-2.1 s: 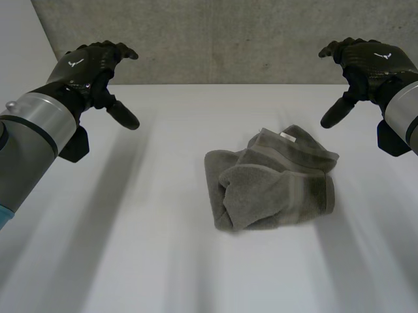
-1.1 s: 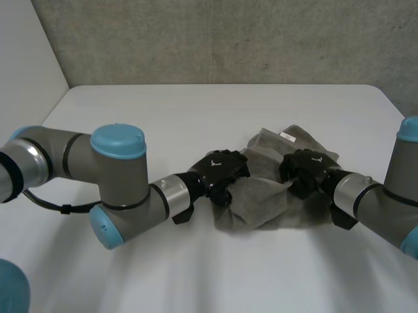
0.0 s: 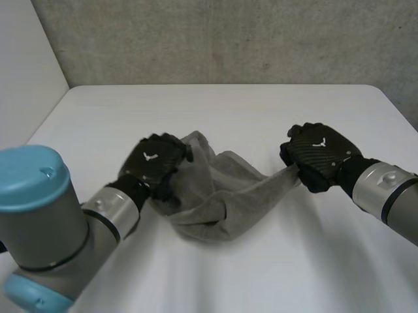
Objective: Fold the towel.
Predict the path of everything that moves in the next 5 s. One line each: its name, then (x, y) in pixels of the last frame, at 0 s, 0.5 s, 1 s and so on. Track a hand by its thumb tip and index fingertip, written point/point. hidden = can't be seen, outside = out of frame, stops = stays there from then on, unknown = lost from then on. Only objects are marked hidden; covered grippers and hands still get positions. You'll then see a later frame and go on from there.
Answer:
gray towel: (212, 189) (225, 188) (238, 187) (242, 187) (240, 187) (237, 188) (230, 191) stops
left hand: (176, 204)/(191, 159) (171, 205)/(186, 163) (165, 206)/(182, 167) (159, 193)/(173, 162) (152, 172)/(161, 151) (151, 164)/(158, 145) (149, 178)/(160, 144) (141, 182)/(154, 146) (137, 179)/(150, 145) (133, 175)/(146, 145) (142, 184)/(153, 162)
right hand: (301, 175)/(288, 164) (317, 171)/(306, 161) (332, 168)/(323, 158) (340, 164)/(332, 155) (344, 161)/(335, 151) (338, 161)/(329, 152) (318, 171)/(308, 164) (315, 173)/(306, 166) (318, 173)/(308, 166) (320, 172)/(311, 166) (319, 175)/(310, 169)

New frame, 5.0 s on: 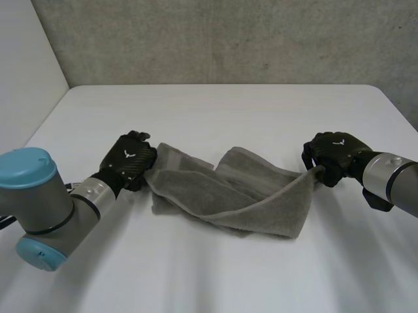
gray towel: (231, 191) (216, 136) (193, 77) (219, 160) (217, 158) (214, 155) (214, 132) (211, 99) (208, 65) (216, 124) (223, 171)
left hand: (142, 184)/(153, 162) (125, 82)/(127, 57) (88, 76)/(93, 57) (104, 177)/(113, 158) (84, 163)/(90, 148) (69, 151)/(74, 137) (68, 135)/(73, 121) (66, 84)/(70, 66) (64, 33)/(67, 12) (72, 95)/(76, 80) (79, 146)/(84, 133)
right hand: (319, 175)/(310, 169) (320, 70)/(310, 57) (316, 88)/(304, 72) (318, 200)/(308, 189) (305, 212)/(299, 187) (301, 203)/(295, 186) (335, 142)/(327, 131) (335, 110)/(326, 95) (336, 79)/(325, 60) (345, 118)/(335, 104) (349, 149)/(341, 137)

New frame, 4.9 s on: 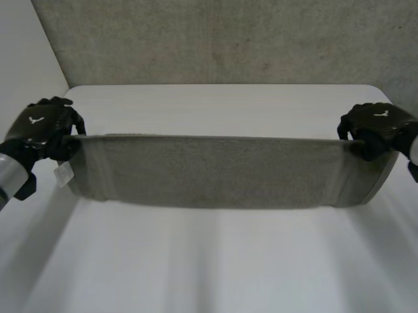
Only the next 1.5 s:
gray towel: (223, 171) (220, 171) (217, 170) (214, 170)
left hand: (78, 145)/(83, 134) (86, 146)/(90, 129) (94, 146)/(98, 123) (100, 147)/(104, 118)
right hand: (351, 149)/(344, 139) (341, 148)/(328, 127) (330, 148)/(313, 116) (322, 148)/(301, 107)

